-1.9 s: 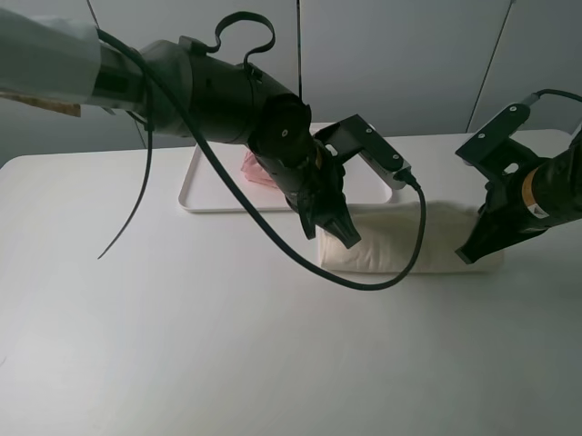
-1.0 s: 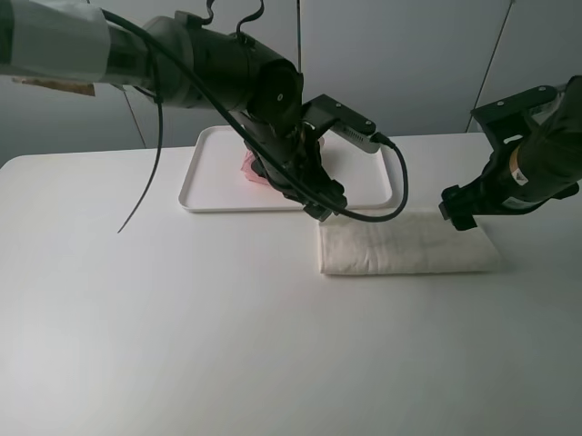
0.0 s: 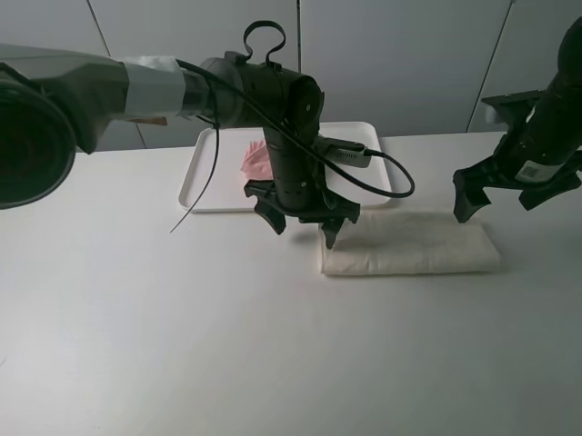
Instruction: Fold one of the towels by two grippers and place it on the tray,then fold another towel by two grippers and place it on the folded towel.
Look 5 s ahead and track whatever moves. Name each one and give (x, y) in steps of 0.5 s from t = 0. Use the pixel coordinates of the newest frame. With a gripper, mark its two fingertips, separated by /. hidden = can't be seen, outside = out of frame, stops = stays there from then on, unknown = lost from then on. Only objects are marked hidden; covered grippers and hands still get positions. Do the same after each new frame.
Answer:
cream towel: (407, 243) (408, 243) (408, 244) (408, 244) (408, 244) (408, 245) (410, 243) (403, 237) (380, 238) (365, 239) (360, 241)
left gripper: (279, 234)/(329, 249) (279, 240)/(329, 253) (279, 246)/(328, 258) (279, 250)/(328, 261) (279, 250)/(328, 261) (280, 250)/(329, 261) (281, 250)/(330, 261) (281, 250)/(329, 262) (281, 249)/(329, 262) (275, 248)/(324, 259) (270, 249)/(318, 260)
right gripper: (461, 223)/(527, 210) (459, 230)/(523, 220) (457, 237)/(519, 230) (453, 245)/(513, 239) (452, 250)/(503, 244) (460, 249)/(476, 240) (466, 243)/(475, 236) (443, 219)/(452, 214) (397, 222)/(405, 217) (370, 223)/(377, 220) (365, 230)/(371, 228)

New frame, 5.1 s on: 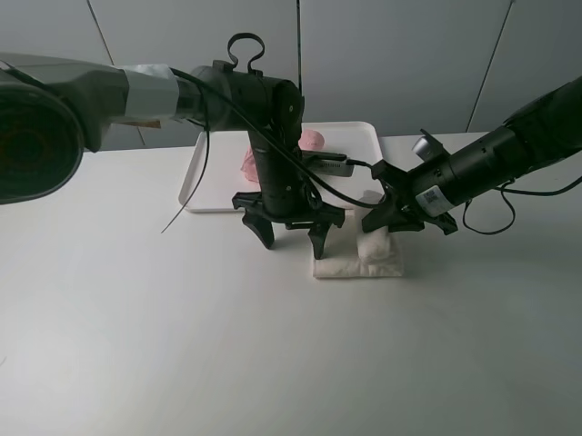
cream towel: (359, 241) (356, 239) (356, 236) (356, 236) (356, 236) (356, 236) (356, 236) (354, 238) (349, 238) (344, 210) (311, 131)
left gripper: (269, 249)/(317, 260) (255, 179)/(306, 181) (257, 169)/(307, 172) (249, 166)/(298, 172) (247, 168)/(296, 176) (246, 171)/(295, 178) (245, 172)/(294, 180) (246, 173)/(294, 182) stops
right gripper: (365, 232)/(371, 229) (366, 228)/(373, 226) (336, 191)/(351, 207) (349, 184)/(374, 211) (376, 202)/(404, 224) (370, 210)/(406, 230) (367, 217)/(406, 236) (357, 233)/(392, 247) (363, 243)/(373, 241) (358, 208)/(367, 207) (321, 129)/(328, 132)

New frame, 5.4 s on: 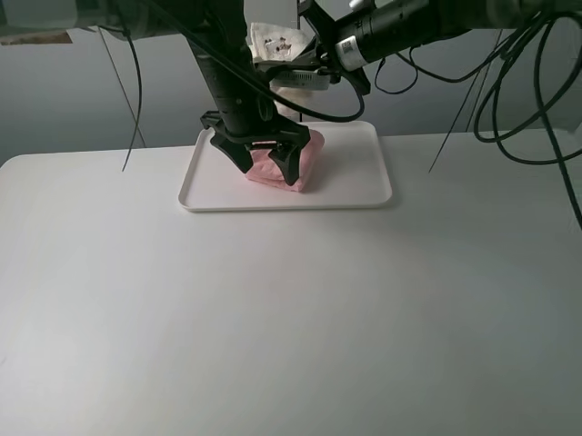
cream towel: (284, 68) (282, 140) stops
left gripper: (246, 173)/(291, 185) (244, 175)/(290, 188) (241, 173)/(286, 188) (222, 156)/(264, 177) (101, 138)/(144, 154) (5, 123)/(48, 136) outside outside outside outside outside
right gripper: (291, 65)/(297, 71) (293, 124)/(304, 136) (288, 120)/(318, 158) (305, 112)/(354, 123) (368, 110)/(431, 108) (439, 123)/(504, 112) (540, 191)/(563, 189) outside outside outside outside

